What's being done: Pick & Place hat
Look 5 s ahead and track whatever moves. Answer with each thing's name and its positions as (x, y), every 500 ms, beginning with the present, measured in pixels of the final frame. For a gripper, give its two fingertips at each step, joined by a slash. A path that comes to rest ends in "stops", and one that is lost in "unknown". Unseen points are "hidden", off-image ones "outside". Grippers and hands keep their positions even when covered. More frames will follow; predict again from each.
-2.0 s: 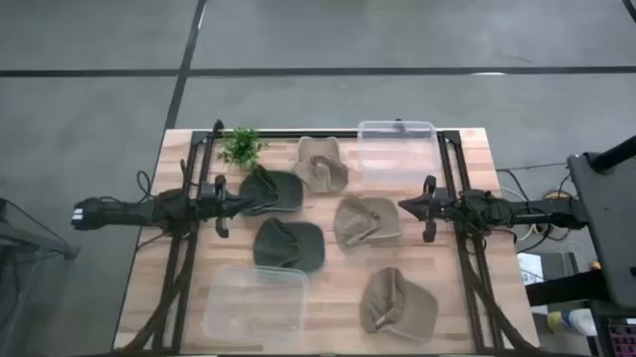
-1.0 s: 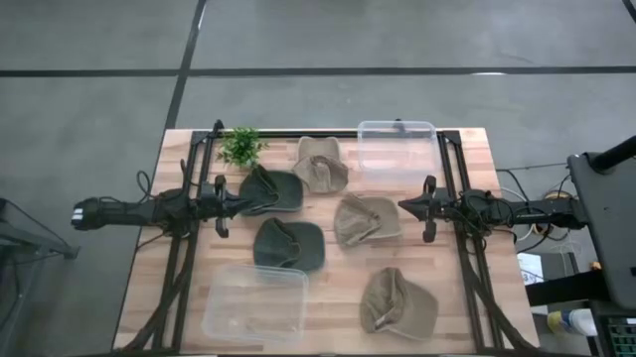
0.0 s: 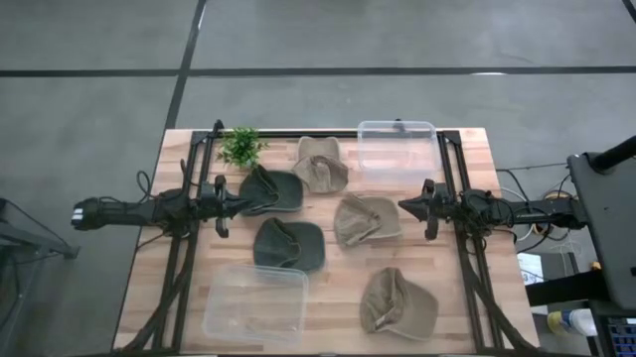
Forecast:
tan baseball cap: (399, 304) (399, 304) (399, 304) (399, 304) (399, 304) (399, 304) (399, 304) (399, 304) (400, 306) (396, 286) (390, 260)
right gripper: (397, 202)/(397, 204) (399, 199)/(399, 201) (399, 220)/(399, 222) (407, 241)/(407, 243) (415, 263)/(416, 264) (410, 277)/(412, 277) (408, 291)/(411, 289) (406, 298)/(409, 295) (409, 299)/(411, 299) (411, 281)/(412, 281) (412, 257)/(413, 258)

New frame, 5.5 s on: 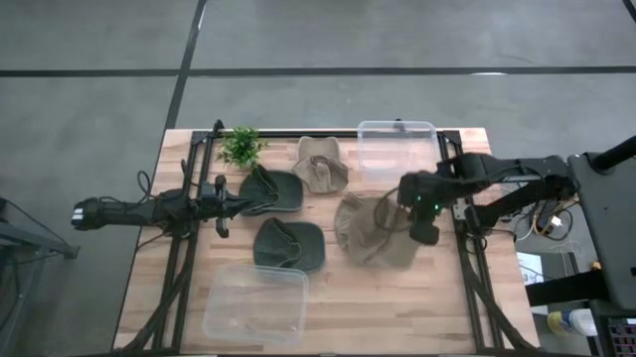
tan baseball cap: (384, 234) (388, 183) (395, 140) (394, 137) (393, 150) (390, 157) stops
left gripper: (254, 201)/(254, 203) (254, 201)/(254, 203) (254, 201)/(254, 203) (254, 201)/(254, 203) (254, 201)/(254, 203) (254, 201)/(254, 203) (254, 201)/(254, 203) (254, 201)/(254, 203) (253, 198)/(253, 200) (243, 181)/(244, 183) (230, 167)/(231, 169)
right gripper: (412, 234)/(413, 235) (417, 189)/(418, 190) (419, 155)/(420, 156) (409, 148)/(410, 149) (401, 156)/(402, 157) (397, 160)/(399, 158) (395, 164)/(397, 152) (389, 177)/(392, 166) (376, 198)/(380, 188) (374, 235)/(379, 227) (372, 235)/(375, 227)

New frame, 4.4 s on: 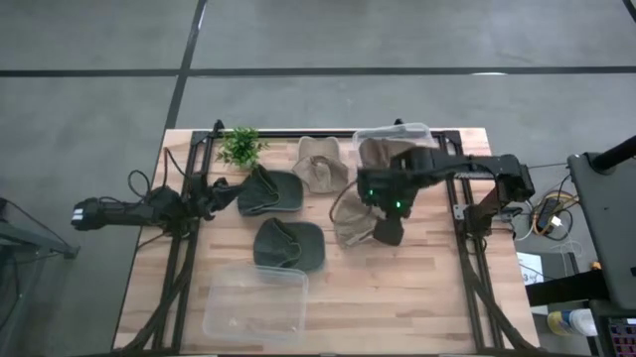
tan baseball cap: (367, 219) (367, 219) (367, 219) (367, 219) (367, 219) (367, 219) (366, 219) (365, 219) (365, 219) (363, 220) (355, 209)
left gripper: (246, 184)/(247, 186) (231, 169)/(232, 171) (226, 163)/(227, 165) (222, 157)/(223, 159) stops
right gripper: (375, 236)/(380, 228) (372, 232)/(375, 224) (376, 245)/(375, 236) (380, 258)/(375, 248) (385, 245)/(382, 236) (389, 235)/(387, 227) (388, 233)/(386, 226) (386, 230)/(385, 227) (384, 228)/(383, 227) (381, 226)/(380, 225) (378, 214)/(377, 213)

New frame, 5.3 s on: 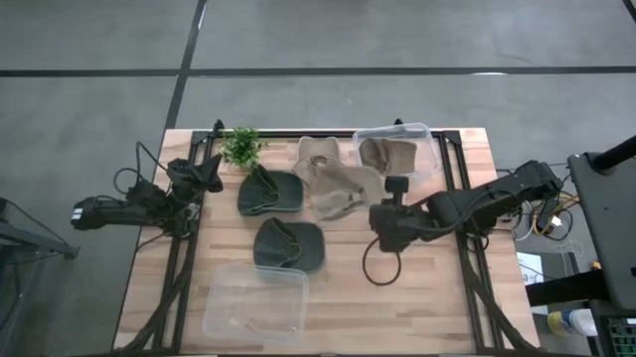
tan baseball cap: (345, 190) (382, 143) (395, 136) (394, 145) (392, 146) (390, 147) (390, 150) stops
left gripper: (221, 154)/(223, 156) (221, 154)/(223, 156) (221, 154)/(223, 156) (221, 154)/(223, 156) (221, 154)/(223, 156) (221, 154)/(223, 156) (222, 158)/(224, 160) (224, 161)/(225, 163) (225, 165)/(226, 167) stops
right gripper: (377, 199)/(376, 198) (405, 163)/(404, 162) (415, 155)/(414, 154) (414, 163)/(412, 161) (414, 164)/(412, 157) (410, 166)/(407, 156) (390, 176)/(385, 166) (369, 185)/(363, 176) (346, 205)/(340, 198) (322, 235)/(317, 228) (313, 237)/(309, 229)

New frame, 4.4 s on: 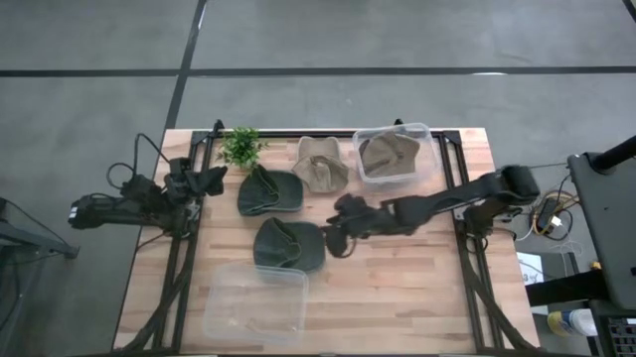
dark green baseball cap: (288, 245) (288, 245) (288, 245) (288, 246) (287, 246) (286, 242) (284, 230) (275, 218) (268, 246) (254, 282) (257, 293)
left gripper: (227, 167)/(228, 169) (227, 167)/(228, 169) (227, 167)/(228, 169) (227, 167)/(228, 169) (227, 167)/(228, 169) (227, 167)/(228, 169) (227, 167)/(228, 169) (223, 164)/(224, 166) (209, 153)/(210, 155) (199, 144)/(200, 146) (198, 143)/(199, 145)
right gripper: (324, 234)/(319, 228) (315, 237)/(311, 229) (305, 239)/(303, 230) (305, 238)/(304, 232) (306, 237)/(305, 233) (307, 231)/(307, 229) (309, 218)/(309, 217) (306, 206)/(306, 205) (302, 232)/(302, 231) (292, 269)/(292, 268) (290, 281)/(290, 278)

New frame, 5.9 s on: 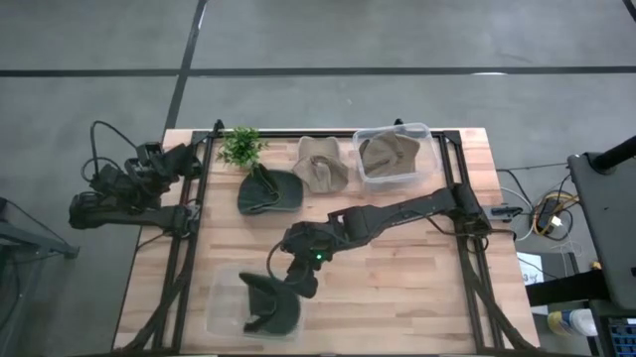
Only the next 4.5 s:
left gripper: (198, 143)/(199, 145) (198, 143)/(199, 145) (200, 146)/(201, 148) (212, 157)/(213, 159) (224, 168)/(225, 170) (231, 178)/(231, 179) (249, 207)/(249, 209) (268, 203)/(268, 206) (277, 202)/(276, 208) (280, 197)/(278, 208)
right gripper: (290, 291)/(288, 284) (280, 271)/(275, 264) (284, 233)/(279, 227) (291, 225)/(287, 219) (296, 219)/(293, 213) (295, 221)/(291, 215) (301, 217)/(296, 209) (307, 230)/(304, 227) (307, 238)/(306, 236) (309, 236)/(308, 234)

